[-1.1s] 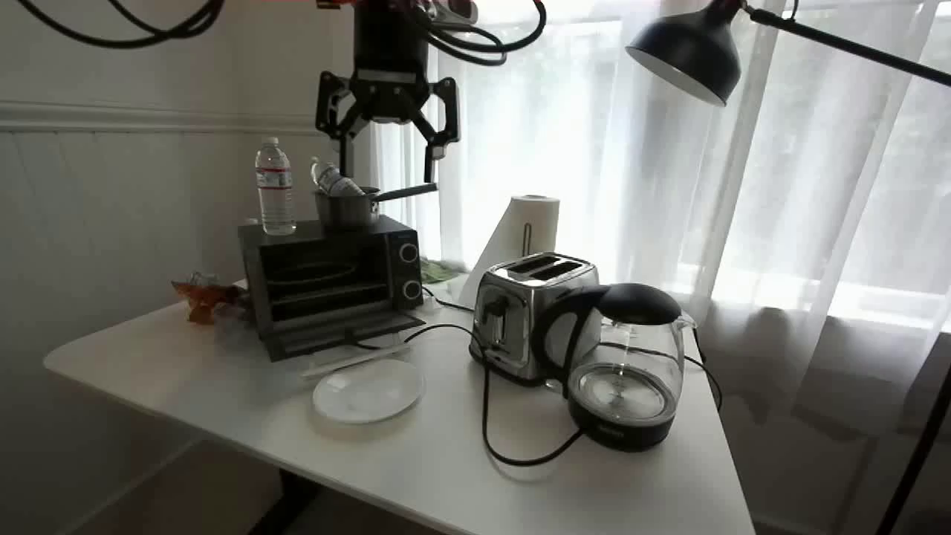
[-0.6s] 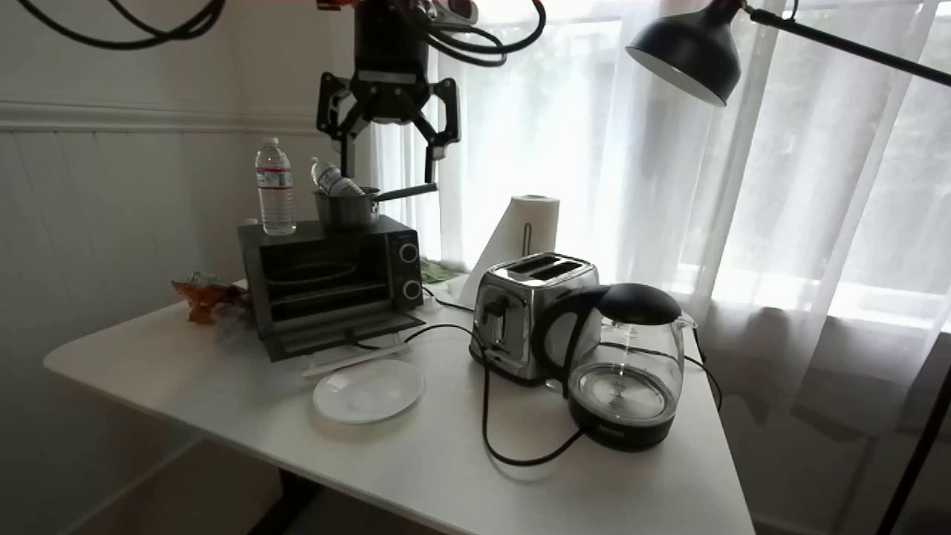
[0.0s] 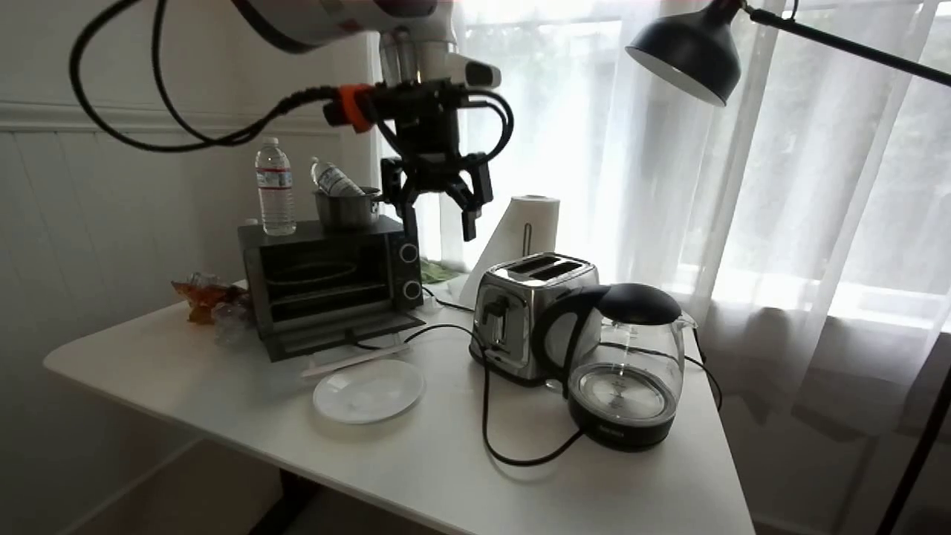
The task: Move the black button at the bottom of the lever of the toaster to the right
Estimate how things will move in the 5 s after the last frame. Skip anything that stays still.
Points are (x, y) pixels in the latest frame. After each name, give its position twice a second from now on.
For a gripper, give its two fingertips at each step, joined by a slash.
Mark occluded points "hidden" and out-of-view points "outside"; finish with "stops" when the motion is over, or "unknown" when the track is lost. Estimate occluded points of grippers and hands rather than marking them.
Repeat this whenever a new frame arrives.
gripper: (470, 239)/(416, 236) (493, 312)/(452, 300) (500, 348)/(463, 334) (502, 354)/(464, 339) (512, 362)/(476, 345) (513, 367)/(480, 350) (517, 366)/(485, 351) (523, 363)/(490, 348) (522, 365)/(491, 350) (529, 369)/(498, 354) (530, 371)/(499, 356)

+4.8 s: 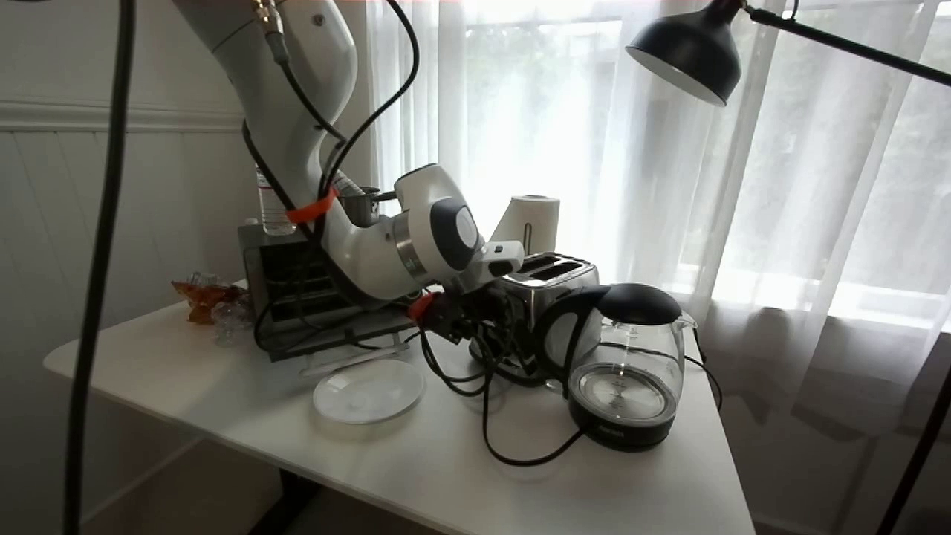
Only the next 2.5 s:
gripper: (530, 370)/(499, 356) (526, 370)/(496, 355) (499, 354)/(471, 341) (466, 314)/(442, 304) (444, 247)/(424, 235) (446, 219)/(416, 211)

